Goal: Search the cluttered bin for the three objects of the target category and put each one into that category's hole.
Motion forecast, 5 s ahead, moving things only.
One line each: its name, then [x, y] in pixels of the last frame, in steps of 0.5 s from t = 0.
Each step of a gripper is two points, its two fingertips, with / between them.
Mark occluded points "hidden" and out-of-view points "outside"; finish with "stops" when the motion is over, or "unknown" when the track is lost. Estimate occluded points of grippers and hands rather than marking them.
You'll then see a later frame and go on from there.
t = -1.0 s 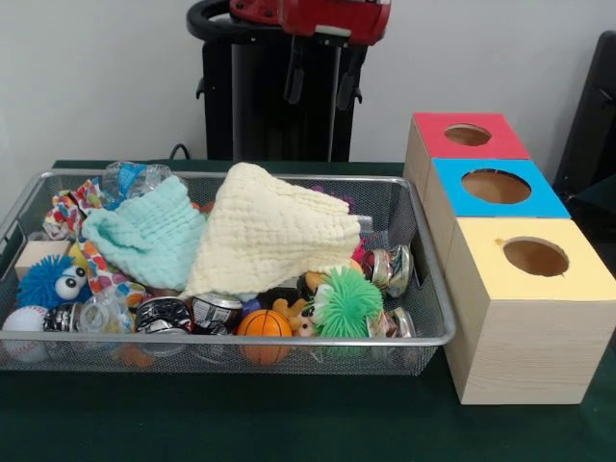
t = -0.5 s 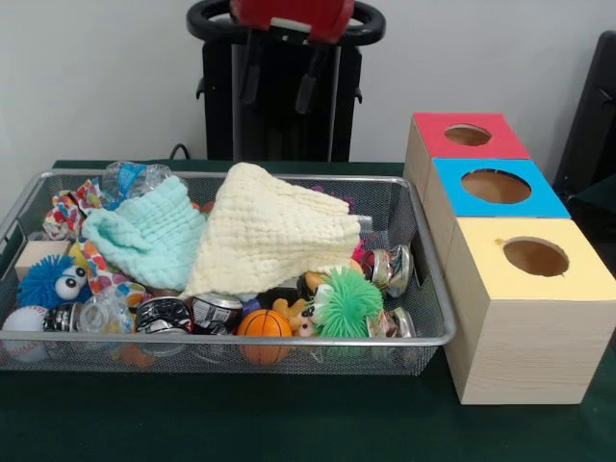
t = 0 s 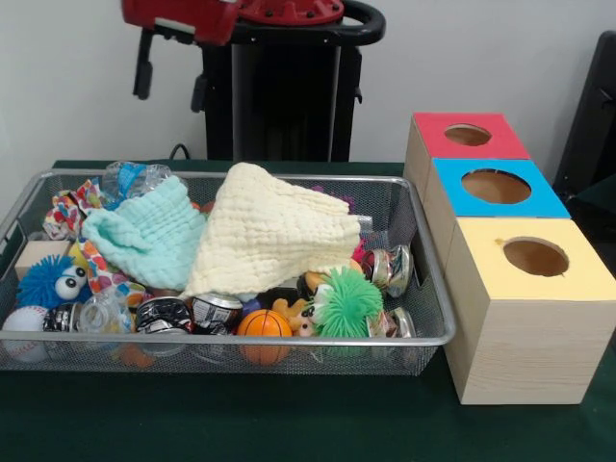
clear plastic bottle with blue label: [140, 182] [140, 182] [140, 182] [140, 182] [140, 182] [140, 182] [140, 182] [137, 182] [125, 183] [116, 183] [109, 181]
crumpled multicolored wrapper: [73, 209] [73, 209] [73, 209] [73, 209] [73, 209] [73, 209] [73, 209] [72, 209] [65, 209] [56, 210] [51, 211]
gripper: [185, 107]/[142, 97] [179, 112]/[139, 103] [205, 123]/[166, 115] [222, 128]/[184, 121] [214, 123]/[179, 118] [190, 127]/[155, 122] [183, 140]/[150, 137] [186, 156]/[155, 155] [173, 166]/[142, 165] [156, 165]/[125, 164] [143, 162]/[111, 160]

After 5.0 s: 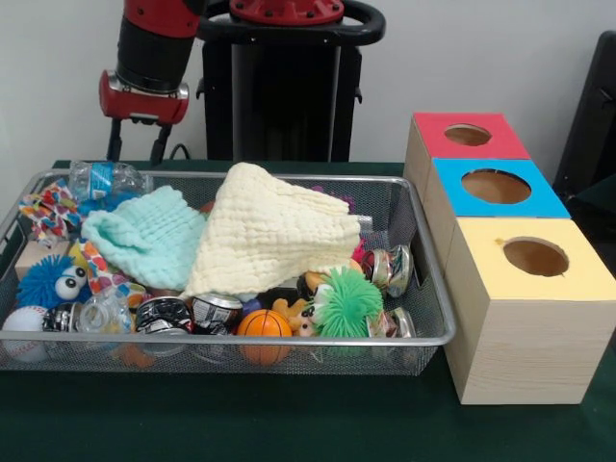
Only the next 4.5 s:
gripper: [145, 162]/[114, 160] [139, 157]/[107, 155] [161, 151]/[136, 160] [168, 178]/[139, 186] [166, 178]/[136, 186] [182, 158]/[161, 172] [183, 165]/[170, 182] [187, 153]/[183, 169] [184, 126]/[180, 141] [160, 107]/[153, 122]

